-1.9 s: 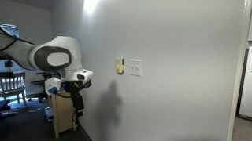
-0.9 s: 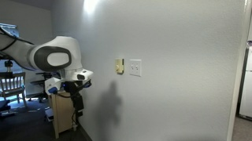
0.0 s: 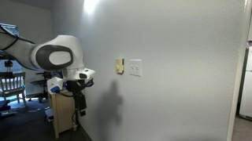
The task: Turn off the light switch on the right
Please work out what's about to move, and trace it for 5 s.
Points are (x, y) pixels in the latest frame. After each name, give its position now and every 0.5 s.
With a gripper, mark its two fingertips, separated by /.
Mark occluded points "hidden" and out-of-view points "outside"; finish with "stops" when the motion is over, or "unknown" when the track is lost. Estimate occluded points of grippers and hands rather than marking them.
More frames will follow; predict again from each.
gripper: (83, 114)/(79, 106) (91, 112)/(86, 105) (97, 109)/(91, 102) (99, 109)/(92, 102) (105, 102)/(94, 98) (114, 92)/(101, 92) (114, 92)/(101, 92) (116, 87)/(103, 89) (122, 73)/(109, 80) stops

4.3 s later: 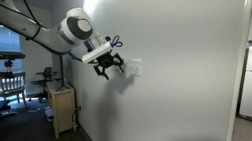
gripper: (122, 72)/(109, 79) (122, 72)/(109, 79) (117, 72)/(104, 79) (120, 73)/(108, 81) (126, 68)/(117, 77) (129, 65)/(122, 74) (131, 63)/(126, 73) (133, 63)/(129, 73) (134, 67)/(129, 77) (136, 65)/(132, 75) (136, 65)/(132, 75)

